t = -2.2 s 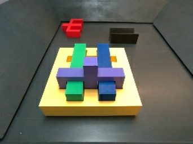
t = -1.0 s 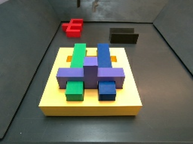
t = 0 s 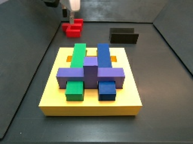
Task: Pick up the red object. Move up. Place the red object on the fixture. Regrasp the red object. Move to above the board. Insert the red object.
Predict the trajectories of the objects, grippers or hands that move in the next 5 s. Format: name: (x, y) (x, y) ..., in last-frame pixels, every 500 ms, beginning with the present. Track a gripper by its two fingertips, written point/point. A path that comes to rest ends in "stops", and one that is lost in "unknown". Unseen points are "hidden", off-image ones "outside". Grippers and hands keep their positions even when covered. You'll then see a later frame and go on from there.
red three-pronged block: (74, 28) (74, 28) (74, 28) (74, 28) (74, 28) (74, 28) (73, 28) (73, 28) (72, 28) (72, 26) (74, 22)
white robot gripper: (65, 17)/(72, 24) (62, 17)/(66, 23) (64, 17)/(66, 24) (67, 17)/(65, 24) (67, 20)/(64, 27) (66, 24)/(63, 31) (66, 26)/(64, 31) (65, 27)/(64, 30) (64, 27)/(63, 30) (64, 25)/(63, 28) (65, 22)/(64, 25)

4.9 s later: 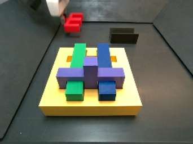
red three-pronged block: (73, 23) (78, 22) (84, 22) (91, 22) (100, 22) (108, 21) (116, 17) (123, 9) (127, 8) (128, 10) (130, 12)
white robot gripper: (64, 22)/(63, 25) (69, 22)/(68, 25) (74, 22)/(74, 25) (80, 22)/(81, 26) (87, 23)/(90, 26) (94, 23)/(99, 26) (102, 20)/(107, 22) (109, 11)/(117, 13) (115, 9)/(124, 10) (119, 10)/(129, 10) (124, 11)/(134, 11)

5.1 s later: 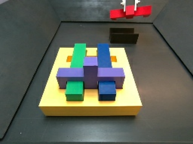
red three-pronged block: (130, 12) (126, 18) (123, 24) (125, 24) (126, 27) (126, 29) stops
white robot gripper: (125, 12)/(135, 11) (122, 17)/(133, 16) (121, 22)/(131, 22) (124, 21)/(133, 20) (125, 24)/(135, 23) (121, 26)/(136, 26) (119, 25)/(139, 25) (120, 23)/(141, 23) (121, 21)/(142, 21) (122, 19)/(142, 17) (120, 20)/(141, 17)

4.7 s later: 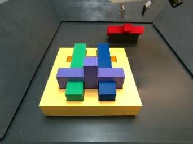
red three-pronged block: (125, 30) (125, 30) (125, 30) (125, 30) (125, 30) (125, 30) (125, 30) (121, 30) (120, 30) (119, 30) (118, 29)
white robot gripper: (122, 18)/(143, 16) (119, 22)/(139, 19) (116, 27)/(135, 24) (115, 29)/(134, 26) (114, 30)/(133, 27) (113, 29)/(133, 27) (113, 29)/(132, 27) (118, 27)/(127, 27) (117, 27)/(127, 27) (116, 27)/(126, 27) (115, 27)/(125, 26)

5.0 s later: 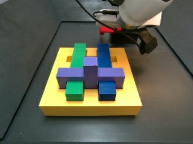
red three-pronged block: (118, 29) hidden hidden hidden hidden (93, 0) (93, 12) (93, 28) (90, 37) (89, 41) (89, 44)
white robot gripper: (115, 27)/(125, 26) outside outside outside outside outside outside (84, 20)/(101, 20) (82, 30)/(98, 30) (81, 35)/(96, 35) (81, 38)/(96, 38)

